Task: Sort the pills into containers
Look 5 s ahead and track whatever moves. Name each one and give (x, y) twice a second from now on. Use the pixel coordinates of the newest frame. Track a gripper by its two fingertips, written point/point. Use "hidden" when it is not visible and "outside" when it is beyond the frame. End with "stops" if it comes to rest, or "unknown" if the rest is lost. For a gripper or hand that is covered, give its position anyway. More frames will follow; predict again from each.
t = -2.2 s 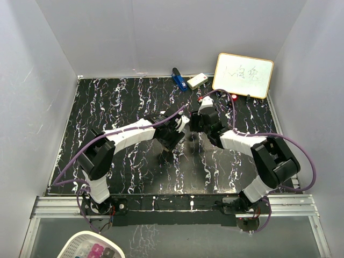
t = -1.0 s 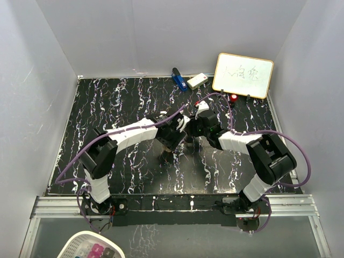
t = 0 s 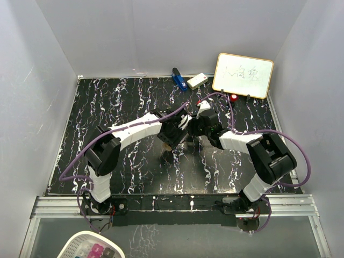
bottle cap with orange label: (189, 140) (189, 140) (189, 140) (189, 140) (189, 140) hidden hidden (188, 141) (188, 141) hidden (182, 127)
robot's left gripper: (166, 143)/(173, 149) (166, 143)/(174, 149) (166, 144)/(173, 149) (166, 143)/(173, 149) (167, 142)/(175, 147) (170, 140)/(177, 145) (169, 141)/(176, 146) (164, 142)/(172, 146) (160, 135)/(168, 140) (157, 139)/(165, 144) (163, 138)/(170, 146)
robot's right gripper: (186, 128)/(193, 127) (187, 129)/(194, 128) (188, 130)/(194, 129) (188, 130)/(195, 129) (188, 131)/(194, 130) (184, 132)/(190, 131) (184, 134)/(190, 132) (183, 133)/(189, 131) (186, 131)/(193, 129) (187, 123)/(194, 121) (178, 129)/(183, 125)

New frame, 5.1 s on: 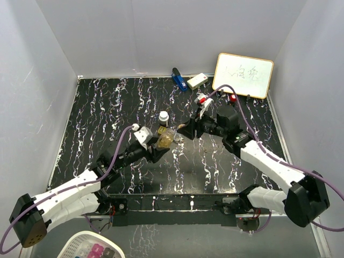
clear pill bottle with yellow pills: (166, 139) (165, 143) (167, 144) (167, 142) (166, 139) (165, 135) (164, 129) (163, 122) (161, 116) (160, 112) (159, 111)
bottle cap with orange label: (182, 127) (179, 128) (173, 132) (170, 132) (169, 129) (168, 127) (167, 120) (166, 113) (164, 107) (162, 104) (161, 101)
robot's left gripper: (163, 139)/(169, 147) (162, 142)/(167, 151) (168, 143)/(172, 152) (168, 142)/(172, 151) (166, 137)/(171, 147) (166, 134)/(171, 144) (165, 129)/(171, 139) (164, 119)/(171, 128) (162, 113)/(170, 121) (160, 111)/(169, 119) (158, 109)/(167, 116)
robot's right gripper: (178, 129)/(182, 124) (175, 131)/(177, 124) (167, 138)/(168, 130) (165, 136)/(166, 128) (163, 134)/(165, 125) (162, 132)/(164, 123) (162, 127)/(165, 119) (159, 116)/(163, 109) (156, 109)/(162, 103) (156, 106)/(164, 101) (154, 102)/(163, 99)

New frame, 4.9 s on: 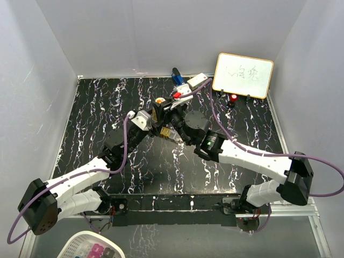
clear pill bottle with yellow pills: (158, 110) (160, 111) (161, 112) (162, 113) (164, 114) (166, 120) (173, 138) (177, 146) stops
bottle cap with orange label: (160, 101) (162, 102) (162, 103) (164, 105) (166, 108) (168, 114) (174, 132) (177, 141) stops
robot's left gripper: (158, 108)/(167, 116) (159, 109)/(168, 116) (159, 109)/(168, 116) (162, 110)/(171, 119) (162, 109)/(171, 118) (165, 116)/(173, 125) (177, 135)/(179, 147) (182, 144)/(181, 157) (182, 147)/(181, 159) (182, 145)/(181, 158) (181, 143)/(181, 156)
robot's right gripper: (154, 102)/(163, 98) (156, 103)/(165, 100) (155, 104)/(165, 102) (154, 109)/(169, 104) (165, 111)/(186, 104) (171, 122)/(189, 110) (175, 138)/(188, 119) (173, 150)/(180, 131) (171, 148)/(175, 136) stops

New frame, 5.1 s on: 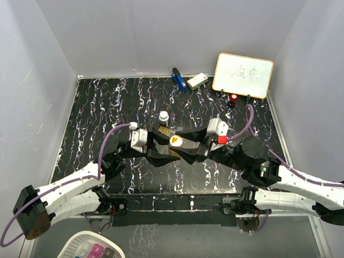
clear pill bottle with yellow pills: (176, 146) (175, 144) (176, 142) (176, 140) (176, 137) (175, 136) (174, 134) (173, 133) (171, 125) (169, 113) (162, 107)
bottle cap with orange label: (176, 141) (176, 139) (176, 137) (176, 134) (175, 131) (175, 130) (175, 128) (175, 126) (172, 118) (169, 106) (162, 99)
robot's left gripper: (180, 142)/(181, 155) (180, 140)/(181, 152) (180, 139)/(181, 151) (180, 136)/(181, 148) (179, 134)/(181, 146) (179, 133)/(181, 145) (179, 133)/(181, 145) (177, 131)/(180, 141) (171, 122)/(177, 132) (166, 111)/(174, 118) (162, 107)/(171, 114)
robot's right gripper: (169, 147)/(174, 134) (169, 147)/(175, 132) (169, 145)/(175, 131) (169, 142)/(176, 129) (167, 143)/(177, 127) (168, 137)/(180, 121) (167, 132)/(175, 123) (167, 130)/(174, 122) (164, 121)/(173, 115) (162, 106)/(171, 103) (160, 106)/(180, 100)

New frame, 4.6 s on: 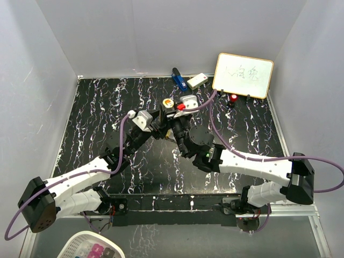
clear pill bottle with yellow pills: (168, 110) (160, 105) (166, 110) (178, 137) (181, 138) (181, 139) (180, 136) (180, 133) (177, 129) (177, 122) (189, 110)
bottle cap with orange label: (168, 103) (160, 97) (166, 102) (180, 129) (183, 131) (182, 132) (181, 130) (180, 127) (178, 123) (177, 117) (189, 105)
robot's left gripper: (165, 109)/(173, 116) (159, 104)/(168, 110) (164, 108)/(173, 116) (180, 133)/(183, 145) (183, 135)/(184, 147) (183, 136)/(184, 148) (182, 134)/(184, 145) (181, 131)/(184, 142) (179, 127)/(182, 139) (172, 119)/(183, 137) (157, 116)/(172, 132)
robot's right gripper: (161, 104)/(171, 102) (158, 113)/(179, 105) (177, 122)/(194, 111) (178, 130)/(191, 116) (173, 137)/(183, 122) (172, 133)/(179, 125) (169, 133)/(178, 122) (166, 137)/(178, 123) (170, 132)/(178, 123) (168, 125)/(178, 118) (185, 109)/(196, 106)

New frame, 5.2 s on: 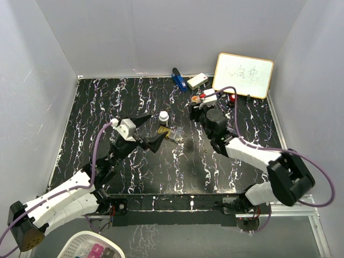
clear pill bottle with yellow pills: (195, 105) (195, 106) (192, 103) (190, 105) (189, 106) (187, 108) (187, 112) stops
bottle cap with orange label: (195, 99) (195, 101) (192, 97) (190, 99) (189, 100) (188, 102) (187, 106) stops
robot's left gripper: (151, 115)/(168, 130) (145, 117)/(162, 132) (143, 118)/(160, 132) (142, 117)/(160, 132) (141, 117)/(159, 131) (138, 116)/(157, 130) (134, 115)/(153, 127) (134, 115)/(153, 127) (136, 115)/(155, 128) (137, 119)/(156, 130) (140, 120)/(158, 131)
robot's right gripper: (190, 104)/(200, 102) (190, 106)/(199, 104) (187, 102)/(195, 100) (185, 106)/(193, 104) (184, 106)/(192, 104) (183, 108)/(191, 106) (179, 117)/(191, 113) (184, 115)/(198, 112) (201, 113)/(207, 113) (204, 128)/(209, 129) (200, 128)/(207, 128)

